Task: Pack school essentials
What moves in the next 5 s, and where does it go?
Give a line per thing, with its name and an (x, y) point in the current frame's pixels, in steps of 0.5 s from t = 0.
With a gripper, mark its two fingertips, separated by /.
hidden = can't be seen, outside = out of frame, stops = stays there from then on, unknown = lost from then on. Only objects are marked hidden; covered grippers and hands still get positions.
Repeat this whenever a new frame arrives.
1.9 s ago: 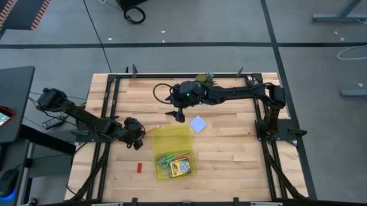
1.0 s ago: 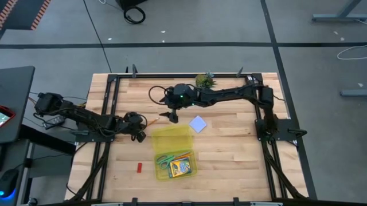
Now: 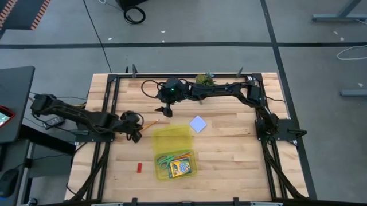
robot's left gripper: (142, 126)/(143, 128) (134, 133)/(135, 133) (132, 136)/(133, 137) (132, 137)/(133, 137) (133, 137)/(133, 137) (134, 136)/(134, 137) (135, 136)/(135, 136) stops
robot's right gripper: (155, 110)/(155, 98) (155, 110)/(155, 98) (154, 110)/(155, 98) (155, 110)/(155, 98) (158, 117)/(156, 105) (157, 120)/(155, 108) (157, 124)/(155, 114) (159, 127)/(157, 119) (161, 125)/(159, 118) stops

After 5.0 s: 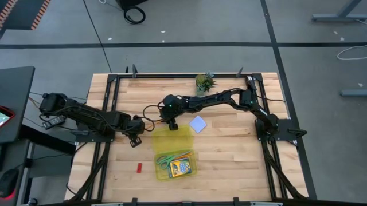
robot's left gripper: (137, 134)/(137, 134) (137, 134)/(137, 134) (137, 134)/(137, 134) (137, 133)/(137, 134) (137, 133)/(137, 134) (136, 133)/(137, 134) (137, 133)/(137, 135) (136, 132)/(138, 137) (137, 129)/(139, 134) (136, 123)/(139, 128) (136, 122)/(138, 128)

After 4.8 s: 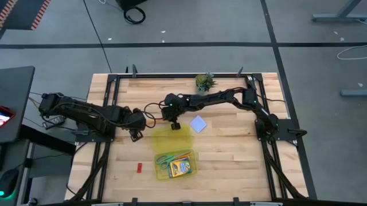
orange pencil: (150, 124) (157, 126) (165, 129) (168, 136) (171, 143) (173, 150) (174, 153) (174, 155) (175, 156) stops
robot's left gripper: (135, 122)/(138, 128) (136, 122)/(138, 128) (137, 123)/(139, 128) (136, 123)/(138, 128) (135, 123)/(137, 128) (135, 123)/(137, 128) (136, 123)/(138, 128) (136, 123)/(138, 128) (136, 123)/(138, 128) (140, 134)/(140, 140) (141, 143)/(143, 148)
robot's right gripper: (163, 120)/(163, 119) (168, 120)/(168, 119) (175, 128)/(174, 126) (180, 133)/(179, 132) (186, 140)/(185, 139) (188, 150)/(188, 148) (185, 153)/(185, 151) (188, 155)/(188, 154) (186, 156)/(186, 153) (186, 145)/(187, 141) (190, 121)/(191, 117)

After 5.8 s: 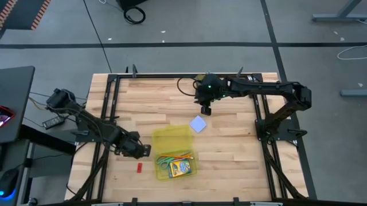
red eraser: (139, 168) (139, 168) (139, 168) (139, 168) (139, 168) hidden hidden (160, 169) (166, 170) (167, 171) hidden
robot's left gripper: (137, 155)/(143, 156) (139, 167)/(146, 167) (135, 169)/(142, 169) (137, 170)/(143, 170) (137, 171)/(140, 171) (138, 171)/(140, 171) (148, 175)/(150, 176) (161, 170)/(163, 170) (162, 172)/(166, 172) (160, 175)/(165, 175) (170, 177)/(172, 178)
robot's right gripper: (194, 102)/(195, 99) (195, 101)/(195, 98) (195, 102)/(195, 98) (194, 103)/(195, 99) (194, 106)/(194, 102) (194, 105)/(194, 102) (194, 105)/(194, 101) (194, 105)/(194, 101) (194, 105)/(194, 101) (195, 107)/(195, 103) (196, 110)/(196, 106)

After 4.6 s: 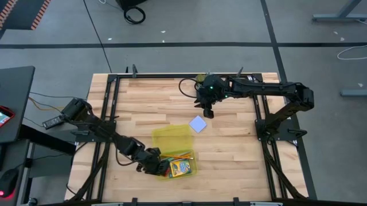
robot's left gripper: (160, 175)/(165, 176) (171, 175)/(173, 176) (175, 167)/(177, 168) (176, 162)/(177, 163) (173, 161)/(173, 162) (172, 161)/(173, 162) (172, 161)/(173, 162) (170, 164)/(171, 165) stops
robot's right gripper: (195, 107)/(195, 103) (197, 112)/(197, 108) (200, 119)/(200, 114) (201, 125)/(200, 118) (201, 124)/(201, 118) (203, 125)/(204, 120) (201, 129)/(202, 123) (201, 124)/(204, 120) (201, 128)/(203, 123) stops

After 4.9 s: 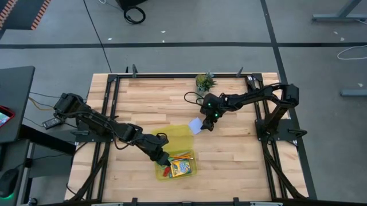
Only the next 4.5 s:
lavender sticky note pad: (196, 126) (196, 126) (196, 126) (196, 126) (196, 126) (196, 126) (196, 125) (196, 123) (194, 122) (189, 125)
robot's left gripper: (170, 164)/(170, 165) (169, 165)/(170, 165) (170, 165)/(170, 165) (169, 164)/(170, 165) (169, 164)/(170, 165) (169, 164)/(170, 165) (169, 164)/(170, 165) (169, 164)/(170, 165) (169, 164)/(169, 164) (162, 155)/(162, 155)
robot's right gripper: (201, 129)/(202, 125) (200, 128)/(202, 125) (200, 129)/(202, 125) (200, 129)/(202, 125) (199, 129)/(201, 126) (198, 130)/(200, 127) (199, 128)/(199, 128) (199, 126)/(199, 125) (196, 122)/(196, 122) (191, 125)/(191, 125)

